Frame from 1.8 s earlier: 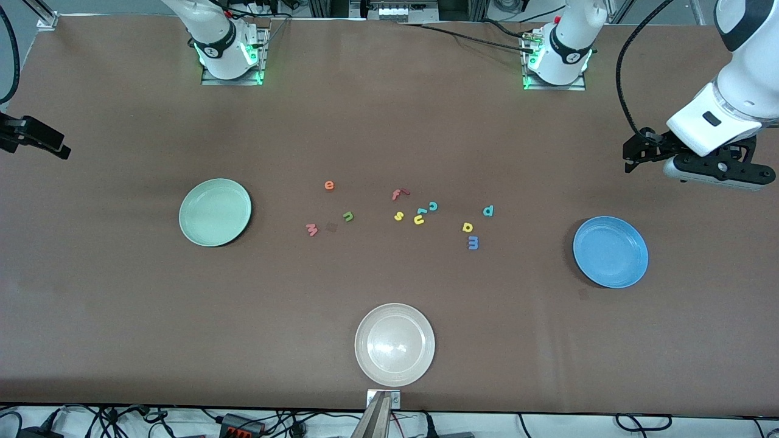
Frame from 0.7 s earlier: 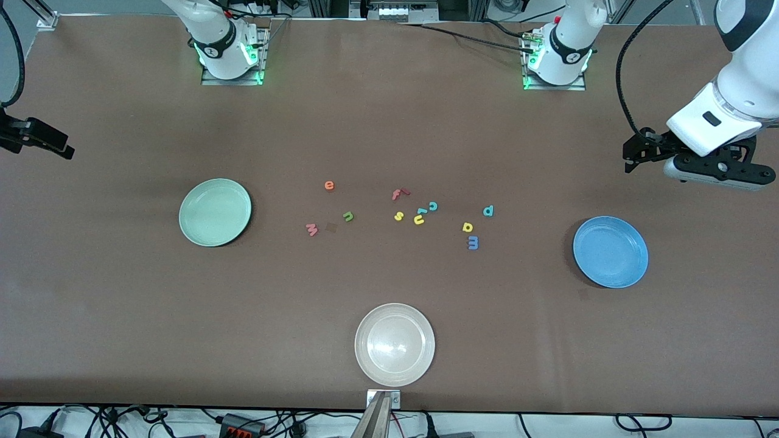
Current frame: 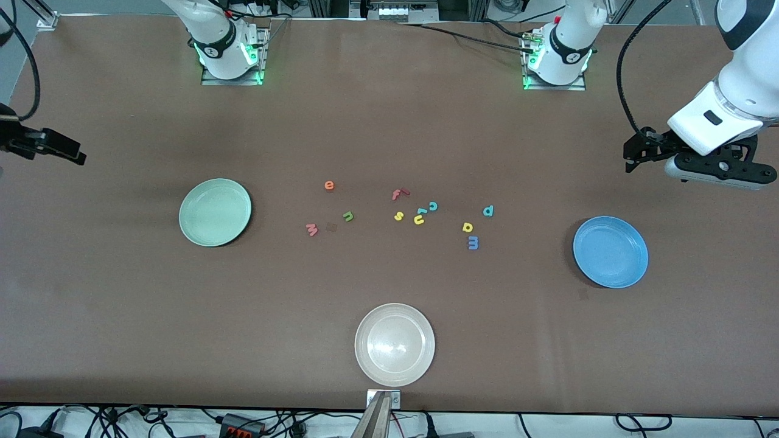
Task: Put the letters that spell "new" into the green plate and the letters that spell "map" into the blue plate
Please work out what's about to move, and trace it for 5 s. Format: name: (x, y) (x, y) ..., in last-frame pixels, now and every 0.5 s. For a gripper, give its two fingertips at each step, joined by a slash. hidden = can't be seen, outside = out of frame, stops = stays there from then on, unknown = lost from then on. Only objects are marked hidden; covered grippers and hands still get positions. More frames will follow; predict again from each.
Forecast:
robot's left gripper: (628, 169)/(679, 178) (629, 169)/(679, 177) (629, 169)/(679, 177) (629, 169)/(679, 177) (629, 169)/(679, 177) (619, 167)/(669, 177) (590, 157)/(637, 169) (554, 192)/(596, 204) (498, 230)/(535, 235) (470, 238)/(504, 242) (458, 241)/(489, 243)
robot's right gripper: (36, 156)/(82, 161) (144, 205)/(181, 204) (235, 216)/(270, 211) (291, 201)/(323, 200) (316, 194)/(345, 194) (317, 190)/(342, 190) (316, 183)/(338, 184) (318, 186)/(337, 187) (323, 186)/(335, 187) (299, 199)/(308, 201) (201, 219)/(211, 220)

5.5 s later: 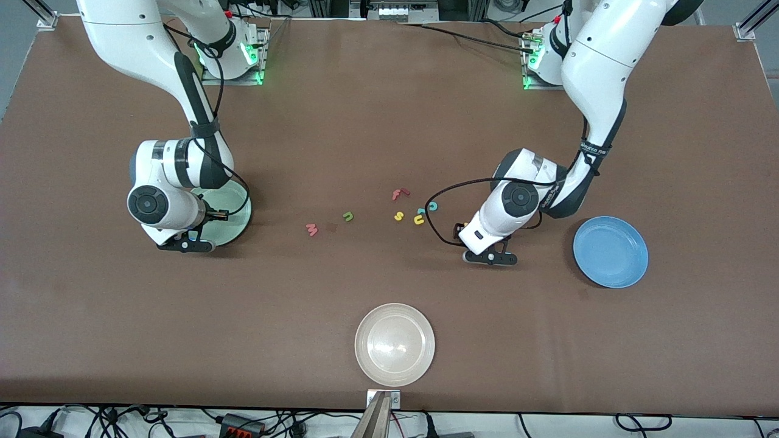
red letter w: (312, 229) (312, 229) (312, 229) hidden hidden hidden hidden hidden hidden hidden (234, 203)
robot's left gripper: (461, 239)/(485, 241) (461, 241)/(481, 243) (473, 247)/(482, 248) (528, 247)/(539, 249) (583, 249)/(593, 251) (579, 249)/(593, 252) (529, 237)/(562, 245) (465, 218)/(496, 229) (455, 219)/(481, 228) (456, 224)/(477, 230) (464, 228)/(473, 231)
robot's right gripper: (206, 216)/(216, 217) (196, 233)/(228, 234) (258, 240)/(292, 236) (290, 231)/(321, 227) (299, 230)/(329, 224) (301, 232)/(325, 226) (308, 233)/(317, 231) (287, 233)/(297, 231) (226, 215)/(236, 215) (227, 203)/(237, 204) (220, 208)/(242, 209)

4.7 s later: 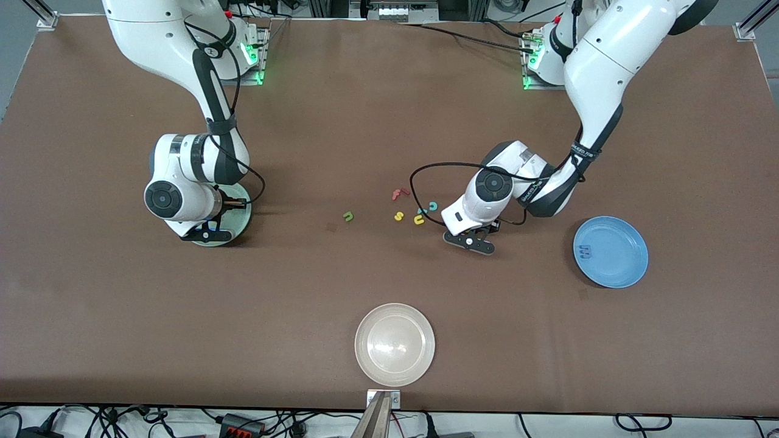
robot's left gripper: (459, 225)/(476, 230) (474, 233)/(484, 236) (543, 241)/(553, 245) (593, 239)/(603, 242) (595, 233)/(608, 236) (547, 220)/(580, 230) (484, 209)/(516, 214) (474, 210)/(504, 213) (481, 212)/(497, 214) (488, 215)/(497, 216) (551, 236)/(561, 239)
robot's right gripper: (227, 205)/(236, 205) (220, 216)/(251, 214) (289, 225)/(322, 214) (330, 224)/(358, 210) (340, 224)/(363, 211) (342, 222)/(363, 211) (350, 220)/(357, 216) (308, 225)/(317, 223) (235, 206)/(244, 205) (227, 197)/(236, 197) (214, 197)/(222, 197)

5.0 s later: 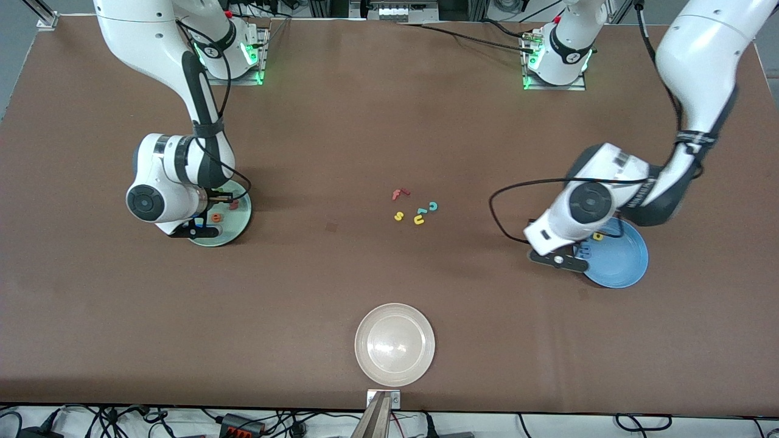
robot's left gripper: (546, 235)/(556, 237) (600, 246)/(610, 250) (606, 254)/(620, 259) (602, 244)/(639, 260) (606, 230)/(650, 245) (635, 189)/(684, 193) (636, 176)/(684, 177) (631, 166)/(679, 168) stops
robot's right gripper: (215, 197)/(223, 197) (204, 195)/(219, 195) (160, 202)/(194, 203) (119, 200)/(158, 207) (86, 209)/(126, 216) (3, 186)/(48, 195) outside/(43, 184) (16, 165)/(63, 171) (22, 151)/(71, 156) (29, 148)/(77, 153) (29, 149)/(78, 153)

